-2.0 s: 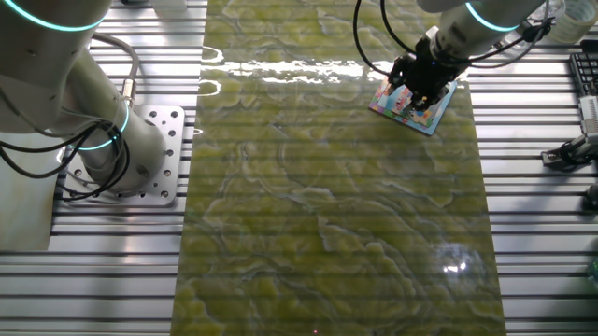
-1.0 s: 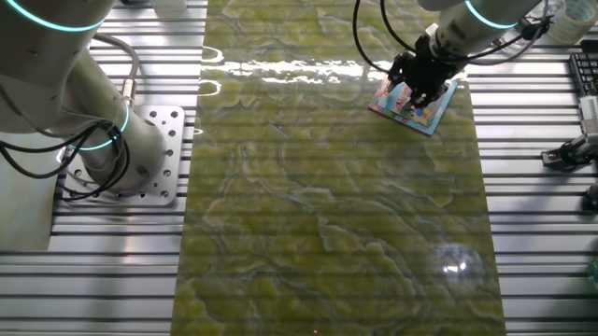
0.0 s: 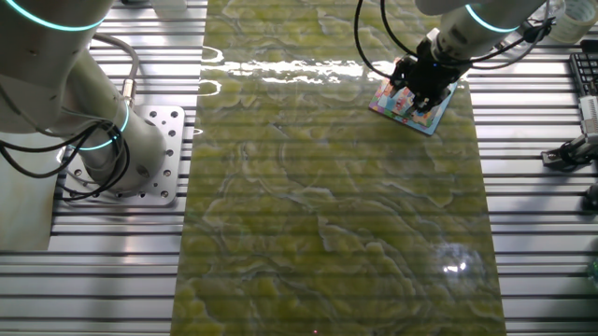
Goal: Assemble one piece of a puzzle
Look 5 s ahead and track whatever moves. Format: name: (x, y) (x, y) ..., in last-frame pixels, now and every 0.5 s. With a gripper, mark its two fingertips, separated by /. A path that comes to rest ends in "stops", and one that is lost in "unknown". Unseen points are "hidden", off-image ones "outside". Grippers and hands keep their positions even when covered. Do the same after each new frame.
gripper: (394, 97)/(406, 110) (394, 97)/(406, 109) (394, 97)/(407, 110) (395, 91)/(408, 104) (389, 85)/(400, 99) (386, 80)/(396, 94) stops

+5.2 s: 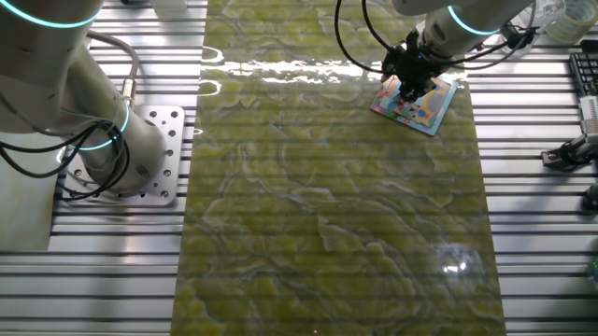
gripper: (385, 82)/(395, 96) (385, 82)/(394, 96) (384, 81)/(394, 95) (384, 82)/(395, 96) (385, 83)/(395, 97) (382, 85)/(393, 99) (380, 91)/(391, 105) (385, 95)/(396, 108) (386, 90)/(397, 104) (382, 87)/(393, 101) (377, 92)/(387, 107)

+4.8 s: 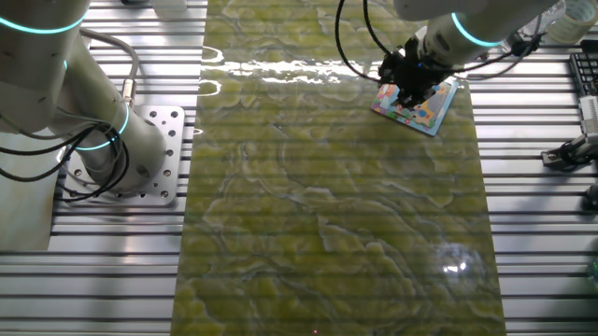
gripper: (381, 88)/(392, 102) (374, 92)/(385, 106) (377, 88)/(388, 102) (379, 88)/(390, 102) (379, 89)/(390, 103) (387, 93)/(399, 106) (392, 91)/(404, 104) (390, 86)/(401, 100) (389, 78)/(399, 92) (387, 84)/(397, 99) (390, 68)/(409, 87)

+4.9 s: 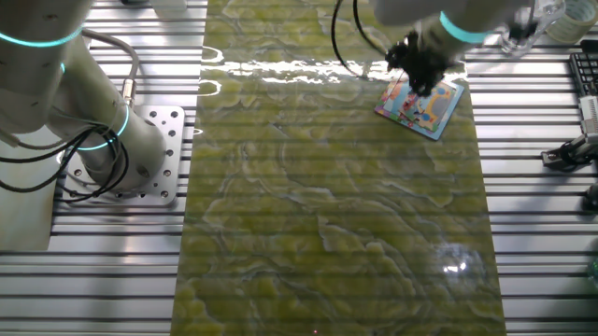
gripper: (391, 70)/(409, 90) (399, 71)/(413, 83) (410, 89)/(424, 101) (406, 97)/(421, 112) (401, 99)/(420, 118) (400, 100)/(419, 119) (399, 101)/(418, 120) (398, 100)/(416, 119) (397, 101)/(415, 120) (398, 101)/(416, 120) (400, 104)/(412, 117)

